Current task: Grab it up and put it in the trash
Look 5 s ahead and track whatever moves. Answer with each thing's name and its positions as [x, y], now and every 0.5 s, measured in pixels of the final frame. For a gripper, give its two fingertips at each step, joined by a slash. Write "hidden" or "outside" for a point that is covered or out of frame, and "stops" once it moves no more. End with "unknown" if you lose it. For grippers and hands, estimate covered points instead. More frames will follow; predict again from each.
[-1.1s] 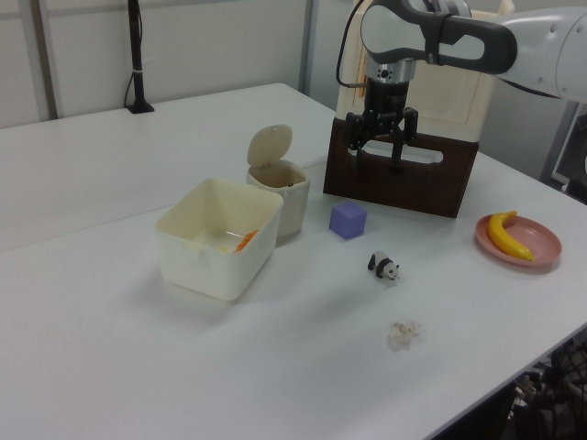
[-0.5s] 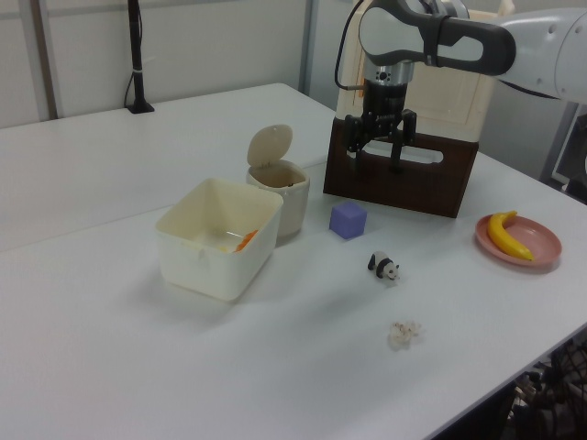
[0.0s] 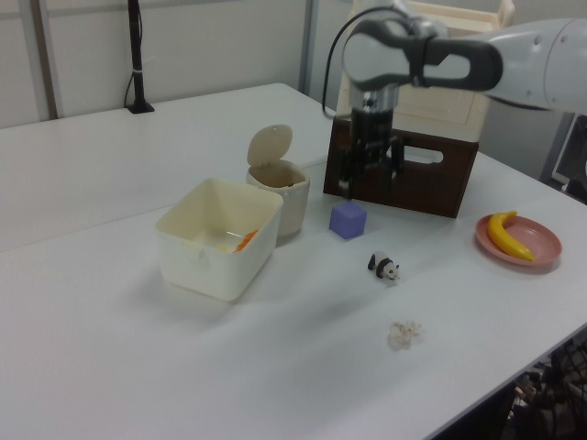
crumpled white paper: [404, 333] [404, 333] [404, 333] [404, 333] [404, 333] [405, 333] [413, 339] [416, 342] stops
gripper: [386, 189]/[350, 197] [377, 245]/[345, 261] [379, 293]/[351, 313] [384, 324]/[362, 349] [391, 321]/[373, 346] [397, 324]/[386, 342] [400, 333]/[398, 337] [410, 322]/[403, 335] [427, 311]/[414, 338] [430, 316]/[418, 340] [430, 331]/[422, 347]

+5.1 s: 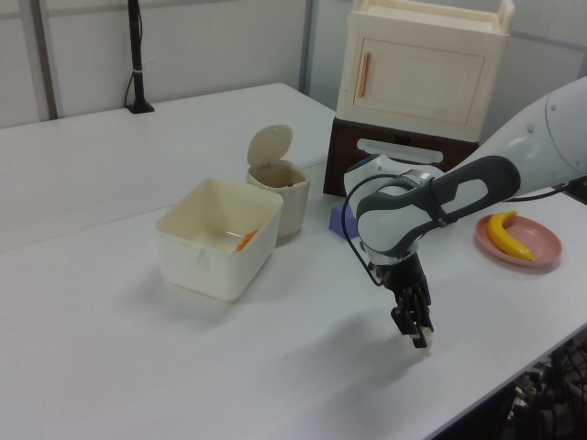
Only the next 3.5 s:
crumpled white paper: [418, 340] [402, 296] [355, 205] [319, 180] [304, 159] [300, 160] hidden hidden
gripper: [429, 333]/[422, 348] [412, 314]/[410, 319] [364, 183]/[360, 185] [318, 184]/[313, 186] [309, 153]/[303, 155] [322, 151]/[287, 159] [334, 174]/[298, 184] [383, 175]/[347, 184]

